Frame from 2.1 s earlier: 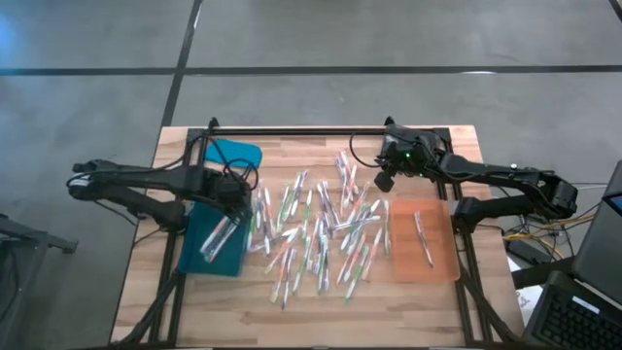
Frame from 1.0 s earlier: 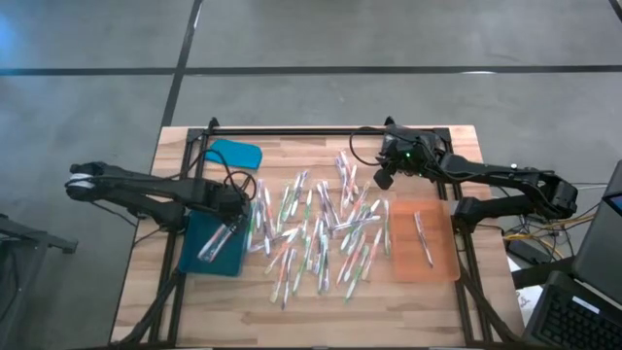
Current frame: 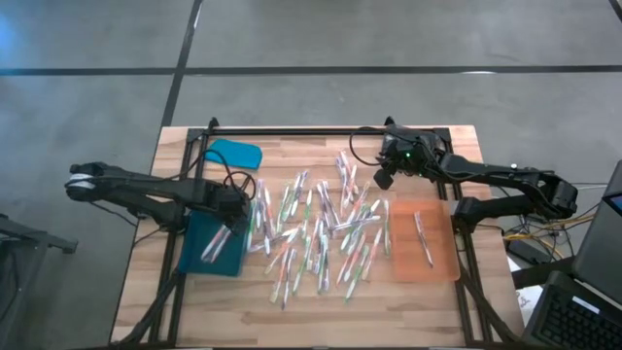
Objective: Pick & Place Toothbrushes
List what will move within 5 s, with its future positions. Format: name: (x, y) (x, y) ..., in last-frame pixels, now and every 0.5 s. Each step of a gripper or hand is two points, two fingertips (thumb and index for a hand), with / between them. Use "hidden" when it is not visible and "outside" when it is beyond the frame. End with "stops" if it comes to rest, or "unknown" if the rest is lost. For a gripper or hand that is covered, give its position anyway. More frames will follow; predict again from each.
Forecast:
robot's left gripper: (231, 214)/(237, 219) (231, 213)/(238, 219) (247, 206)/(252, 213) (275, 183)/(279, 191) (286, 161)/(291, 170) (291, 150)/(295, 159) (295, 151)/(299, 160) stops
robot's right gripper: (375, 158)/(378, 154) (375, 158)/(378, 154) (374, 154)/(376, 152) (367, 146)/(369, 143) (356, 152)/(358, 148) (355, 178)/(355, 176) (359, 193)/(359, 190) (361, 210)/(361, 208) (371, 216)/(370, 212) (374, 209)/(371, 198) (376, 210)/(373, 202)

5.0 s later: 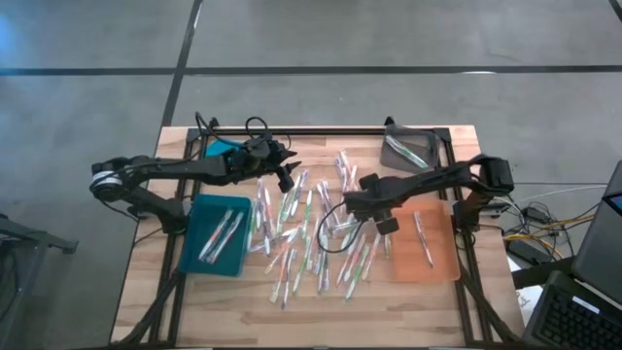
wrapped purple toothbrush: (355, 224) (355, 224) (356, 221) (354, 218) (357, 221) (370, 214) (405, 204) (422, 207) (418, 220) (416, 225) (417, 229)
wrapped purple toothbrush: (329, 205) (329, 205) (331, 205) (334, 206) (338, 209) (344, 212) stops
robot's right gripper: (376, 210)/(373, 202) (376, 213)/(373, 208) (375, 211)/(374, 210) (384, 200)/(383, 199) (376, 233)/(376, 233) (393, 224)/(394, 223) (416, 212)/(416, 211) (428, 226)/(429, 225) (423, 235)/(424, 235) (421, 241)/(422, 241) (422, 246)/(423, 245)

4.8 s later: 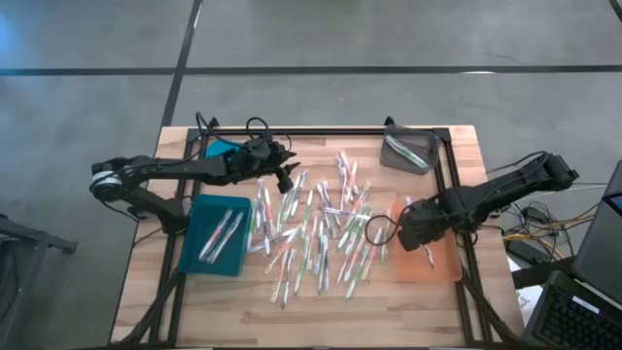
robot's right gripper: (423, 242)/(423, 242) (420, 247)/(421, 247) (423, 252)/(424, 251) (420, 254)/(426, 252) (412, 256)/(420, 253) (406, 256)/(411, 253) (390, 234)/(391, 232) (380, 188)/(381, 186) (380, 159)/(381, 154) (358, 180)/(358, 171) (353, 207)/(350, 197)

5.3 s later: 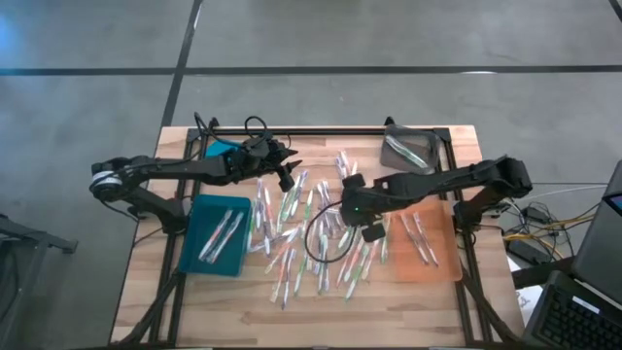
wrapped green toothbrush: (358, 230) (358, 230) (358, 230) (358, 230) (358, 230) (356, 232) (354, 233) (352, 234) (352, 227) (355, 209) (361, 171)
robot's right gripper: (350, 218)/(348, 210) (356, 233)/(353, 228) (361, 234)/(358, 229) (361, 234)/(357, 226) (361, 231)/(359, 227) (361, 230)/(360, 229) (358, 231)/(358, 230) (347, 243)/(347, 243) (344, 238)/(344, 237) (348, 210)/(348, 209) (358, 174)/(358, 173)

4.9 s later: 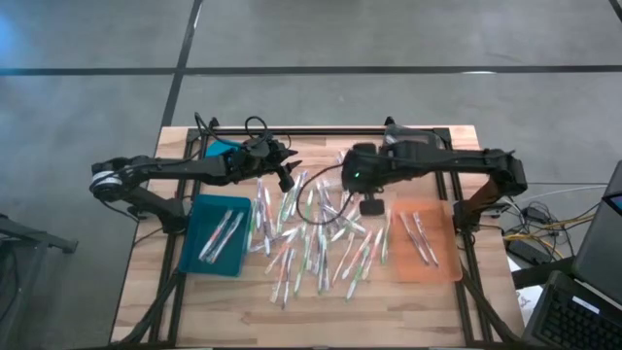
wrapped green toothbrush: (358, 180) (374, 137) (393, 121) (408, 111) (410, 123) (411, 134) (410, 142) (408, 145) stops
robot's right gripper: (355, 183)/(355, 182) (376, 141)/(376, 140) (397, 116)/(397, 115) (410, 111)/(410, 111) (412, 122)/(413, 121) (415, 132)/(415, 132) (414, 142)/(415, 142) (411, 149)/(411, 149) (406, 149)/(407, 148) (412, 153)/(412, 153) (410, 154)/(411, 153)

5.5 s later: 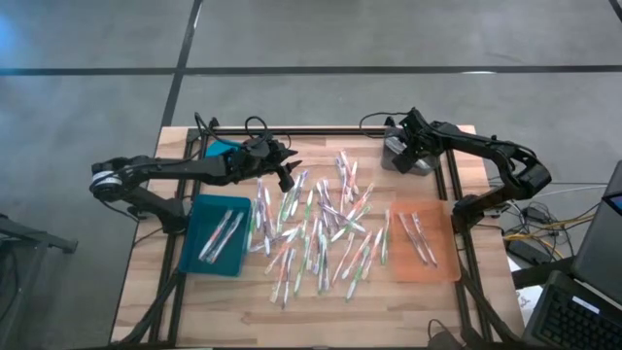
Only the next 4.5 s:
wrapped green toothbrush: (409, 151) (409, 150) (408, 150) (407, 151) (408, 153) (408, 155) (408, 153) (408, 156) (409, 161) (411, 166)
wrapped green toothbrush: (407, 155) (407, 155) (407, 155) (407, 155) (407, 155) (407, 155) (407, 155) (408, 158) (409, 164) (410, 168)
passerby's hand: outside outside outside outside outside (3, 53)/(0, 67) (1, 233)/(1, 254) outside outside outside
robot's right gripper: (408, 155)/(413, 152) (411, 159)/(418, 153) (412, 157)/(415, 153) (421, 159)/(421, 159) (423, 169)/(424, 169) (420, 179)/(420, 179) (426, 164)/(426, 164) (432, 162)/(432, 162) (431, 179)/(431, 179) (409, 160)/(409, 160)

